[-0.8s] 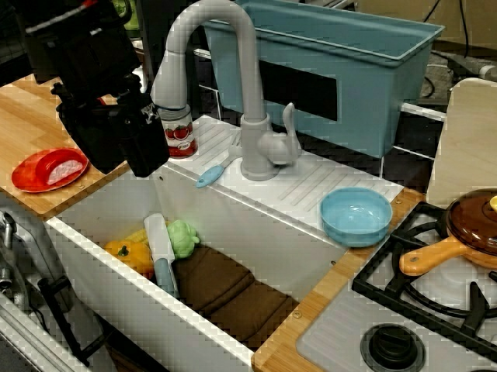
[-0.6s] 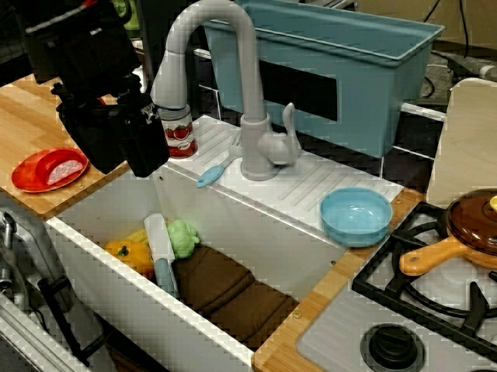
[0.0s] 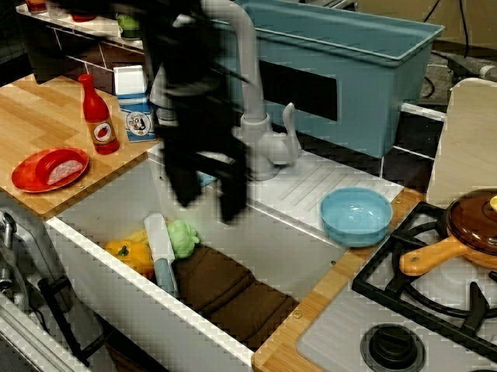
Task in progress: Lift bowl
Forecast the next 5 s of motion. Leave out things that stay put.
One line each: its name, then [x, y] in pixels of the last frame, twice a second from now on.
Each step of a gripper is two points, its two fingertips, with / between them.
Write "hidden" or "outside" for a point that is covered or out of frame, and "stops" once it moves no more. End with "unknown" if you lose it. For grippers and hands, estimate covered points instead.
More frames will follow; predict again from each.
black robot gripper: [186, 204]/[229, 221] [248, 200]/[292, 217] [265, 191]/[311, 204] [278, 194]/[324, 203] [285, 200]/[332, 204] [284, 209]/[331, 210] [284, 219]/[331, 216] [284, 222]/[331, 217] [287, 224]/[334, 218] [291, 229]/[339, 221] [297, 237]/[344, 227]

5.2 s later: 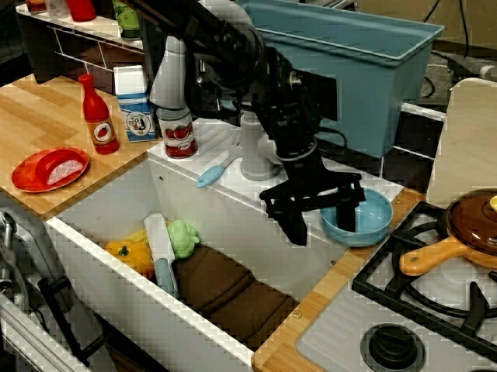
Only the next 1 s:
light blue bowl: [356, 216] [353, 220] [343, 224]
black robot gripper: [301, 244]/[347, 231] [311, 245]/[337, 233] [305, 243]/[321, 234]

